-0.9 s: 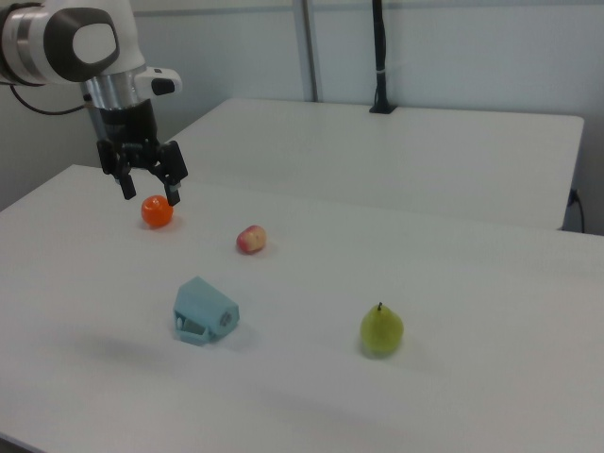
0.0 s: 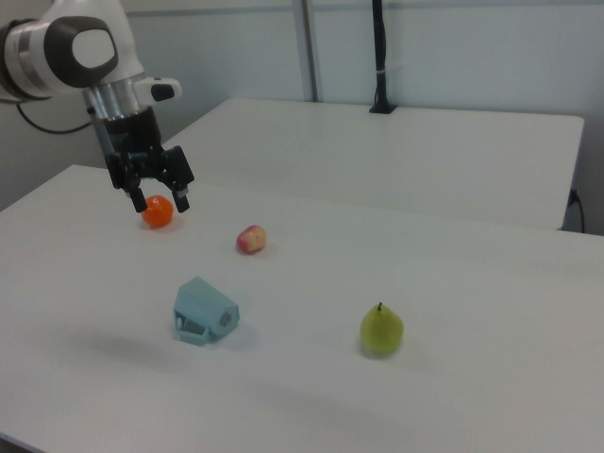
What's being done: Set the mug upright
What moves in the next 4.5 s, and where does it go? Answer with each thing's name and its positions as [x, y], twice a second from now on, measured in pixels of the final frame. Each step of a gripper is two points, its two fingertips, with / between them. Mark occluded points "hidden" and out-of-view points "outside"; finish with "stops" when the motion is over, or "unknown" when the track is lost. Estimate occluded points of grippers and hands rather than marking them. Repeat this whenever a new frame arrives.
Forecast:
teal mug: [205, 310] [206, 311] [207, 312] [208, 312] [207, 302] [197, 290] [181, 283] [164, 276] stops
robot gripper: [141, 210]/[184, 210] [160, 246]/[196, 245] [179, 282]/[207, 279] [198, 300]/[215, 296] [210, 293]/[218, 291] [207, 284]/[213, 283] [193, 277]/[200, 278] [179, 271]/[187, 273] [167, 241]/[190, 245] [155, 208]/[196, 213]

